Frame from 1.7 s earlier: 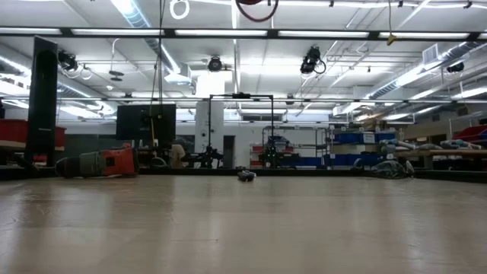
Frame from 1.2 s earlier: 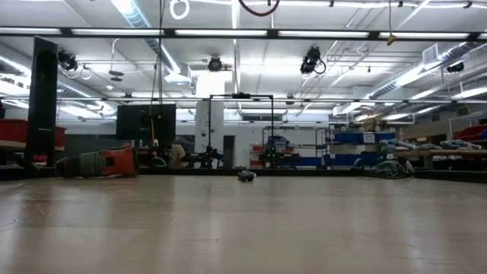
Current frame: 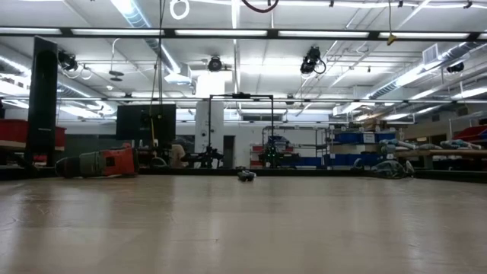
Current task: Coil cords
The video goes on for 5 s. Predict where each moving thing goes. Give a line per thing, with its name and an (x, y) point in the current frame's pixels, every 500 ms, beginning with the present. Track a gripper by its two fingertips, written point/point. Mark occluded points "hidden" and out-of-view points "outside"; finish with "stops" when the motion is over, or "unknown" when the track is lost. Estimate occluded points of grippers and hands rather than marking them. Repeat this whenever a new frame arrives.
red cord: (259, 3) (260, 2) (262, 2) (263, 2) (260, 3) (257, 5) (253, 7) (249, 19) (245, 32) (243, 36) (246, 28)
black spool: hidden hidden hidden hidden hidden hidden (248, 1) (246, 7) (243, 14) (242, 18) (245, 13)

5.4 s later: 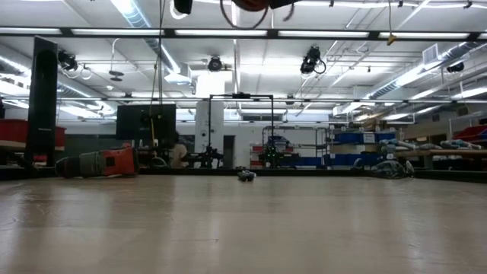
red cord: (250, 9) hidden (253, 2) (240, 19) (241, 42) (249, 60) (248, 75) (248, 100) (253, 105) (258, 111) (272, 109)
black spool: (252, 2) hidden hidden (238, 10) (240, 15) (243, 20) (244, 35) (245, 53) (247, 37) (249, 22) (253, 7)
left gripper: outside outside outside (235, 0)/(234, 4) (234, 5)/(233, 10) (234, 8)/(233, 15) (238, 23)/(236, 30) (242, 43)/(240, 49) (244, 27)/(242, 34) (246, 12)/(244, 18) (250, 0)/(249, 4)

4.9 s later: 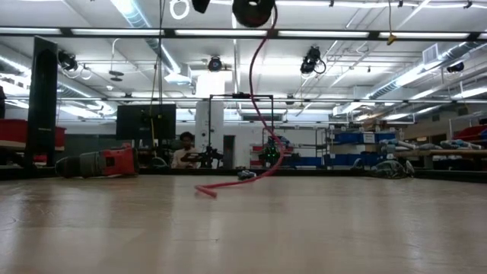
red cord: (260, 114) (320, 88) (240, 90) (255, 91) (266, 94) (274, 99) (281, 105) (289, 110) (261, 114) (284, 119) (261, 124)

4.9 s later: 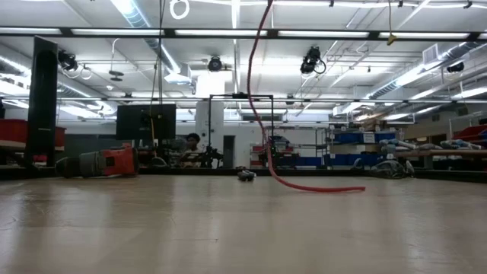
red cord: (261, 124) (262, 124) (308, 99) (324, 75) (278, 64) (326, 64) (336, 83) (294, 104) (304, 104) (313, 104) (298, 95)

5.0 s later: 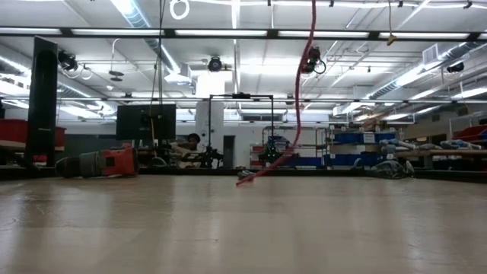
red cord: (298, 95) (356, 86) (321, 58) (269, 31) (260, 23) (261, 21) (264, 22) (278, 36) (290, 54) (299, 77) (303, 95)

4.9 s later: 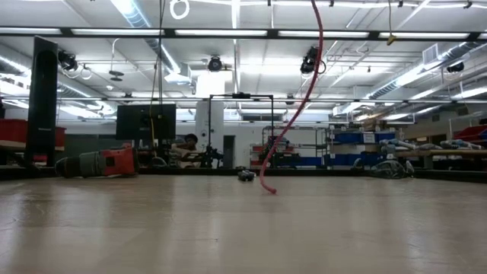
red cord: (306, 96) (293, 93) (289, 86) (317, 65) (325, 35) (295, 18) (297, 19) (265, 8) (263, 8) stops

